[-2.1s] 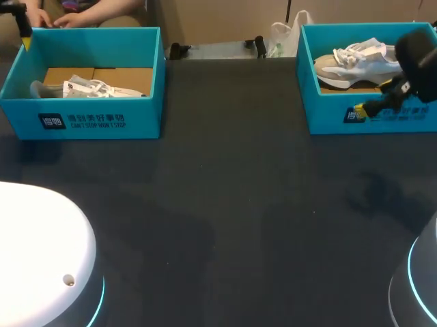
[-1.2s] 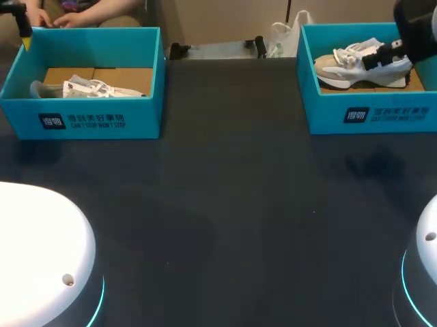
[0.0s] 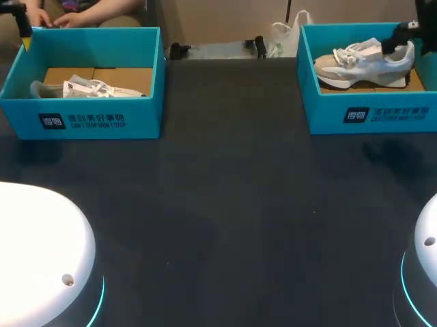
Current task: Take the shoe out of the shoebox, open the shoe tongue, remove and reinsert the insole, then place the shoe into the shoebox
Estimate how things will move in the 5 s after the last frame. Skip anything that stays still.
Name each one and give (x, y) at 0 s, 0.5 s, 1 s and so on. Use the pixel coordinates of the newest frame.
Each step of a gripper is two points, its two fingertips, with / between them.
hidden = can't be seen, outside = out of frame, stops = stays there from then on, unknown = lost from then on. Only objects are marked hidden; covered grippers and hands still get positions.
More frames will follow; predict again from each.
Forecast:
robot's right gripper: (384, 55)/(419, 53) (392, 43)/(427, 41) (392, 40)/(427, 38) (400, 40)/(435, 38) (399, 35)/(431, 34) (404, 41)/(428, 40) (402, 50)/(422, 49) (402, 57)/(421, 55) (402, 66)/(418, 65) (406, 68)/(412, 67) (415, 60)/(421, 59)

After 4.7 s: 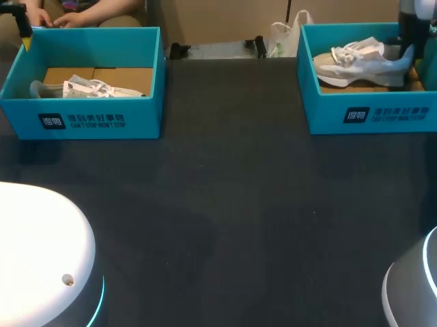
white and beige sneaker: (364, 65) (370, 54) (374, 37) (376, 18) (376, 5) (375, 3) (372, 2) (352, 6) (331, 26) (311, 47) (290, 71)
robot's right gripper: (408, 67)/(413, 66) (418, 55)/(424, 54) (423, 35)/(429, 35) (430, 18)/(436, 17) (431, 3)/outside outside outside (411, 6)/(418, 6) (397, 21)/(404, 20) (373, 45)/(381, 44) (359, 68)/(367, 66)

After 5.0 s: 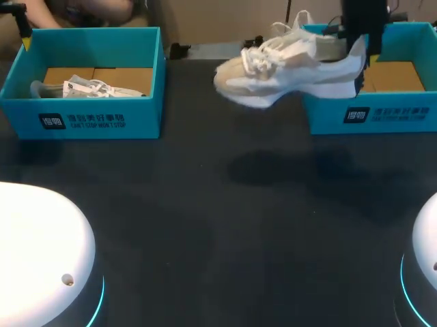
white and beige sneaker: (290, 71) (273, 95) (270, 101) (263, 119) (253, 141) (242, 171) (237, 196) (235, 202) stops
robot's right gripper: (359, 68)/(367, 66) (343, 89)/(351, 87) (344, 90)/(352, 88) (337, 104)/(345, 103) (330, 139)/(338, 138) (311, 172)/(318, 171) (302, 192)/(308, 191) (298, 200)/(304, 200) (298, 203)/(304, 203) (292, 202)/(308, 201) (277, 191)/(314, 186)

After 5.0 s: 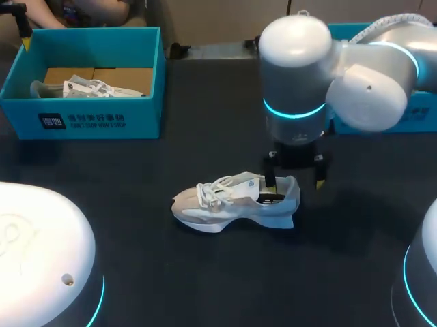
robot's right gripper: (277, 191)/(314, 186) (277, 181)/(311, 164) (285, 183)/(306, 153) (285, 183)/(300, 151) (293, 189)/(294, 155) (319, 195)/(312, 162) (328, 197)/(321, 165) (330, 198)/(323, 166) (329, 202)/(325, 170) (324, 213)/(325, 183) (323, 215)/(324, 185)

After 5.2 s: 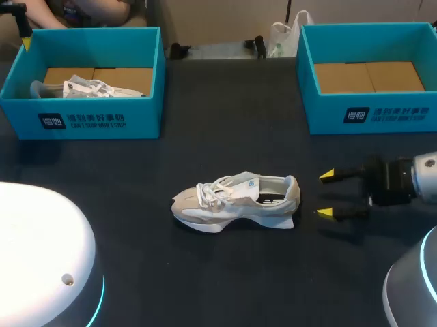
robot's left gripper: (25, 48)/outside (25, 48)/outside (25, 48)/outside (25, 48)/outside (25, 48)/outside (25, 48)/outside (25, 48)/outside (26, 46)/outside (44, 44)/(11, 58) (56, 52)/(38, 73) (51, 52)/(42, 74)
robot's right gripper: (319, 213)/(321, 183) (295, 211)/(299, 182) (283, 217)/(285, 189) (277, 221)/(276, 193) stops

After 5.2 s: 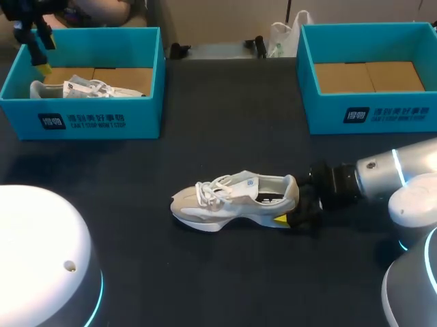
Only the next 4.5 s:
robot's left gripper: (51, 51)/(48, 73) (68, 67)/(85, 86) (95, 95)/(129, 105) (141, 127)/(180, 134) (180, 157)/(219, 165) (212, 171)/(252, 176) (224, 173)/(263, 179) (224, 172)/(263, 179) (221, 173)/(260, 179) (222, 179)/(260, 184)

